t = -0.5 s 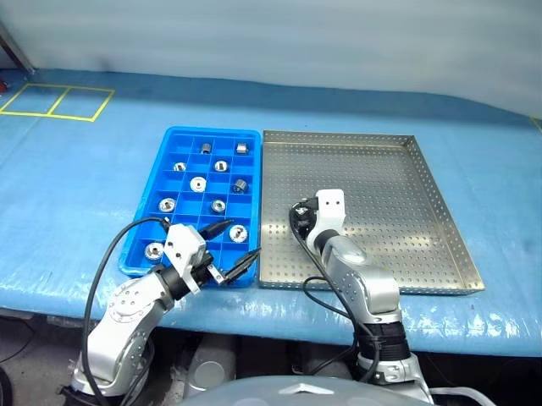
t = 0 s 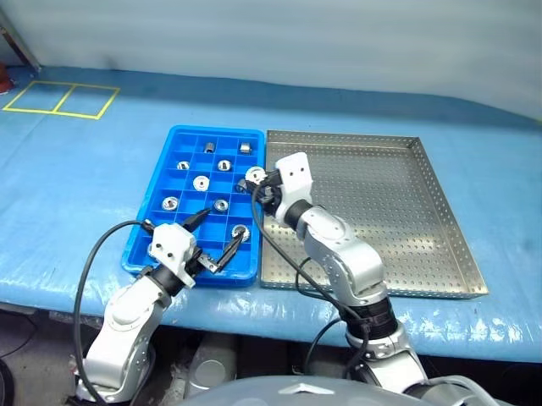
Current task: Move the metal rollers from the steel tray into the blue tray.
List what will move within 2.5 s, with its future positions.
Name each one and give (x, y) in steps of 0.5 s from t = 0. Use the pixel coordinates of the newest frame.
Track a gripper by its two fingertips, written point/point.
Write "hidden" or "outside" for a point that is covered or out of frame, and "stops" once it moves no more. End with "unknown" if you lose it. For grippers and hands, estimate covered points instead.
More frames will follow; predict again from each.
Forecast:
metal roller: (256, 176) (209, 199) (220, 205) (229, 211) hidden hidden
left gripper: (211, 208)/(244, 231) (176, 224)/(212, 244) (186, 220)/(221, 241) (198, 208)/(232, 231) (224, 175)/(254, 203) (240, 182)/(268, 208)
right gripper: (246, 182)/(264, 173) (202, 206)/(218, 195) (213, 212)/(229, 202) (232, 218)/(254, 203) (281, 207)/(312, 190) (303, 220)/(337, 204)

